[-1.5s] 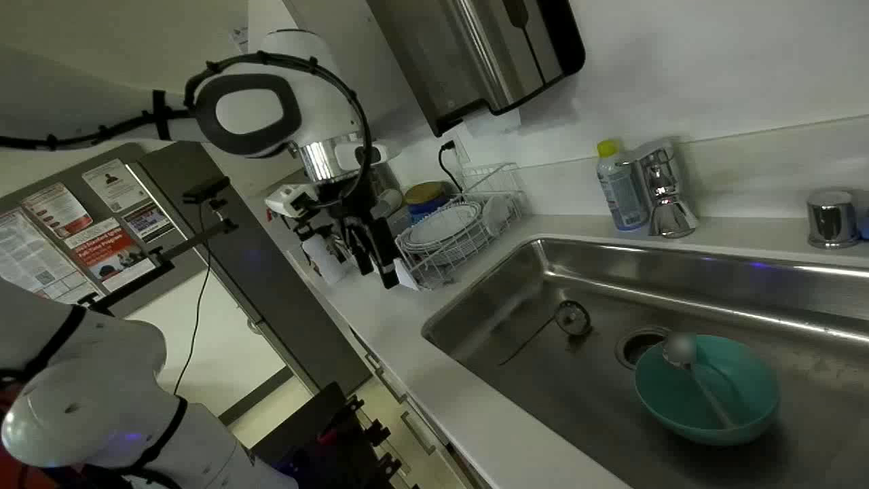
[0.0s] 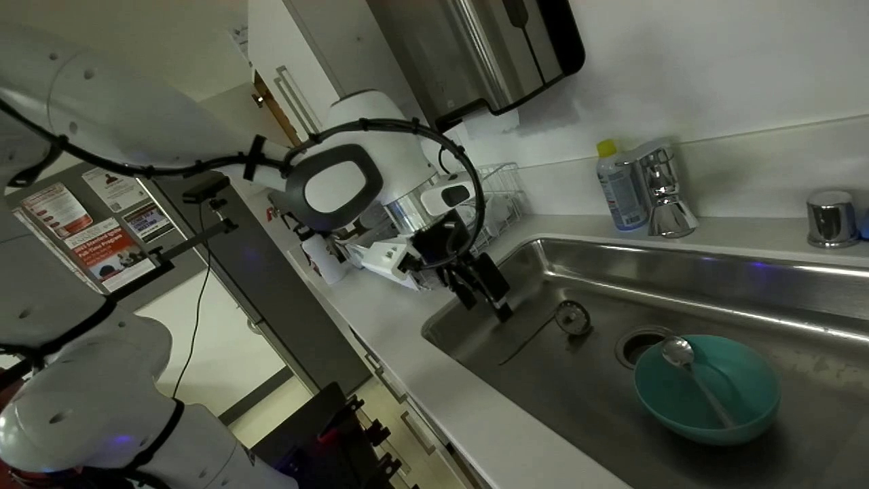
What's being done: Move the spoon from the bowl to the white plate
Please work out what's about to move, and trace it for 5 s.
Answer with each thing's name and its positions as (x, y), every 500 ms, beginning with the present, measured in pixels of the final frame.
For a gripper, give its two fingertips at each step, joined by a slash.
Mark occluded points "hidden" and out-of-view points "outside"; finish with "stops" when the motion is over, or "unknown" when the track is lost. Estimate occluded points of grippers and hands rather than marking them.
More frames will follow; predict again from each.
gripper: (507, 316)/(474, 306) (542, 314)/(502, 310) (622, 338)/(562, 344) (630, 342)/(569, 349) (651, 342)/(588, 351) (686, 352)/(618, 365) (692, 349)/(628, 367) (703, 354)/(639, 370) (712, 358)/(647, 373) (718, 371)/(652, 385) (721, 377)/(656, 389)

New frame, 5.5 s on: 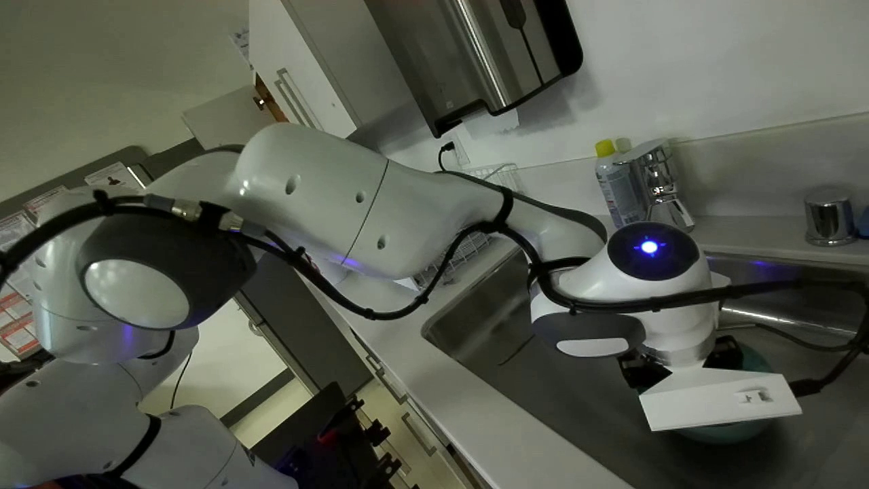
metal spoon: hidden hidden hidden hidden hidden hidden hidden hidden (503, 279) (479, 252) (455, 226)
gripper: (713, 380)/(656, 390) (695, 388)/(674, 391) (691, 390)/(685, 390) (712, 372)/(706, 373) (698, 345)/(692, 346) (641, 329)/(635, 330) (586, 323)/(581, 324) (540, 299)/(536, 300) (507, 275)/(504, 277) (496, 268)/(493, 270) (476, 235)/(474, 237)

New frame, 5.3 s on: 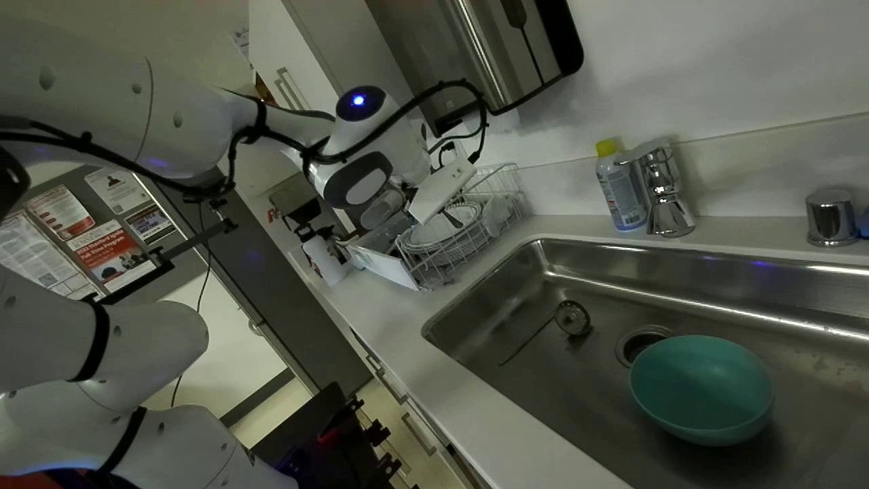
metal spoon: (439, 208) (418, 205) (398, 201) (394, 200) (373, 197) (390, 198) (408, 208) (417, 217) (421, 221) (424, 225) (427, 228)
gripper: (443, 209)/(440, 211) (409, 198)/(407, 200) (390, 197)/(388, 199) (391, 198)/(389, 200) (370, 192)/(369, 194) (392, 190)/(392, 192) (411, 202)/(410, 204) (416, 216)/(415, 218) (418, 225)/(417, 227) (421, 230)/(420, 232) (422, 227)/(419, 235)

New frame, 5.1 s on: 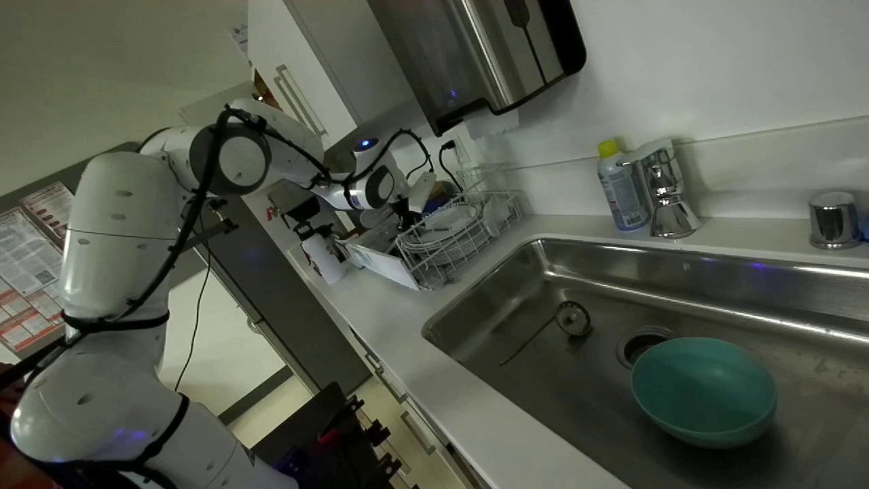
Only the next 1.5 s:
gripper: (422, 226)/(418, 236) (417, 207)/(408, 228) (416, 183)/(404, 206) (393, 181)/(377, 203)

